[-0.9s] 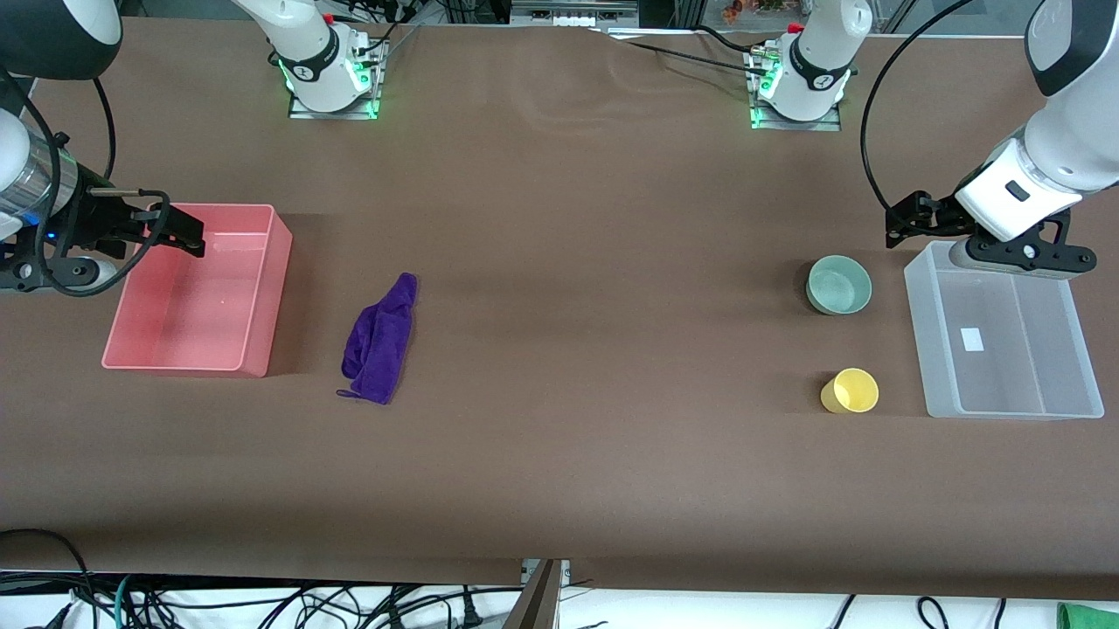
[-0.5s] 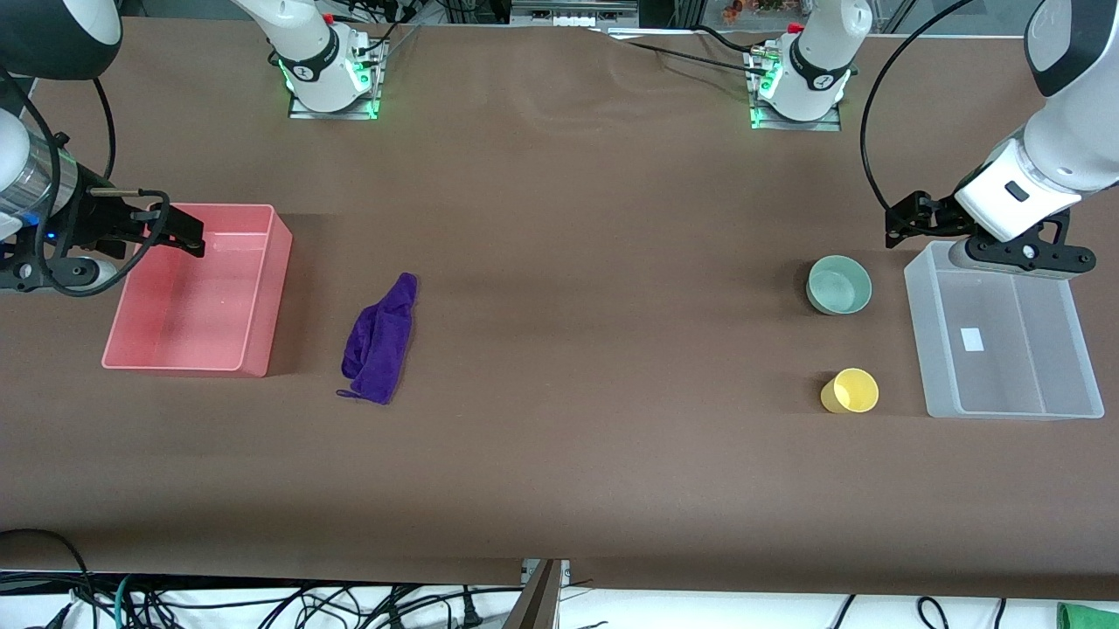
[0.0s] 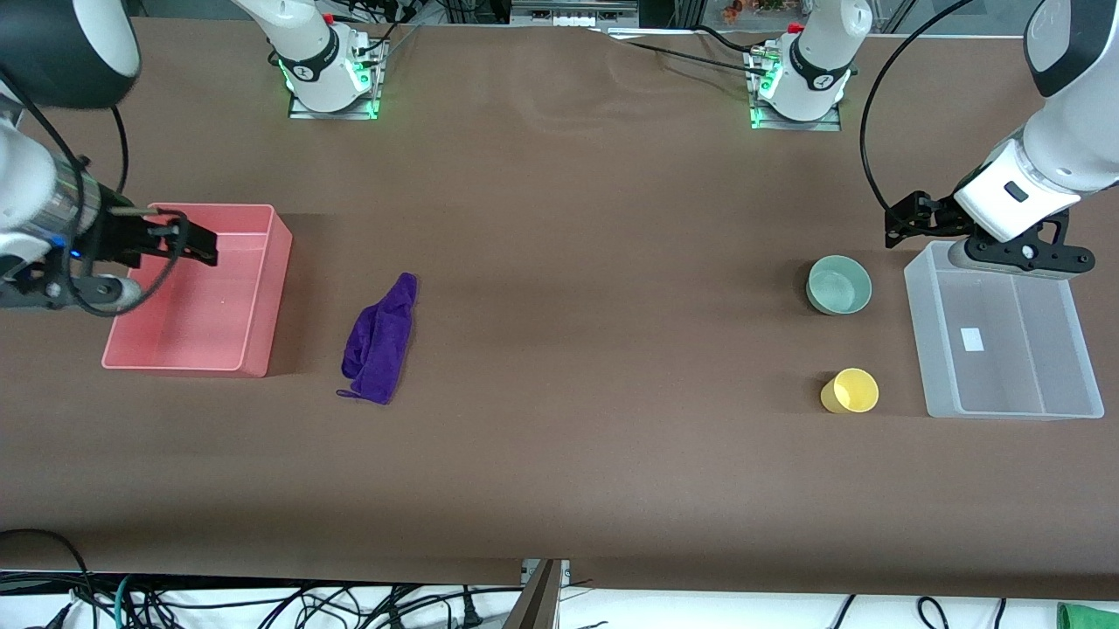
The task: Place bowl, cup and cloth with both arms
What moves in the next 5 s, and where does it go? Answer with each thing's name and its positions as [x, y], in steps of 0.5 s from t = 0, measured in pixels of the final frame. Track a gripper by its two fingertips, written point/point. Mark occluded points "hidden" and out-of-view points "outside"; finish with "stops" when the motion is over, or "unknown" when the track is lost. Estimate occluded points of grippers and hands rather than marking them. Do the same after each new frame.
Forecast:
purple cloth: [379, 341] [379, 341] [379, 341] [379, 341] [381, 344] [294, 340] [231, 315] [190, 294] [203, 294] [217, 295] [222, 295]
green bowl: [839, 285] [839, 285] [839, 285] [839, 285] [839, 285] [839, 285] [844, 281] [860, 283] [909, 306] [959, 329] [980, 338]
robot's left gripper: [891, 241]/[956, 249] [890, 241]/[956, 249] [889, 242]/[954, 250] [881, 255]/[935, 272] [871, 275]/[911, 307] [839, 281]/[866, 315] [845, 297]/[854, 311] [876, 297]/[877, 298] [998, 308]/[999, 309] [997, 357]/[999, 360] [998, 344]/[1022, 380]
robot's right gripper: [140, 260]/[210, 258] [245, 314]/[301, 310] [334, 329]/[381, 329] [356, 341]/[397, 340] [374, 344]/[381, 344] [298, 333]/[303, 332] [159, 283]/[164, 282] [186, 282]/[190, 281] [159, 300]/[194, 294] [134, 282]/[197, 261] [107, 251]/[174, 238]

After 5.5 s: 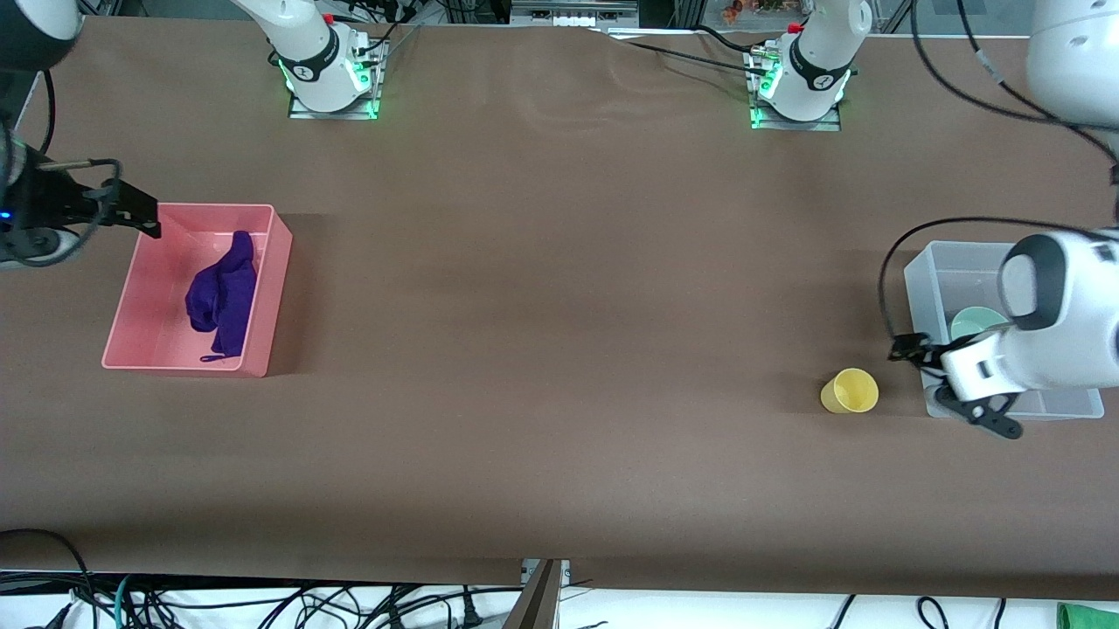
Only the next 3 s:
yellow cup: [850, 391] [859, 384] [869, 377] [931, 349] [1003, 318] [989, 325] [986, 327]
robot's left gripper: [893, 356]/[940, 379] [862, 392]/[893, 396] [872, 391]/[874, 391] [969, 322]/[971, 323] [1024, 328]/[1026, 329] [1002, 314]/[1026, 327] [945, 306]/[1003, 329]

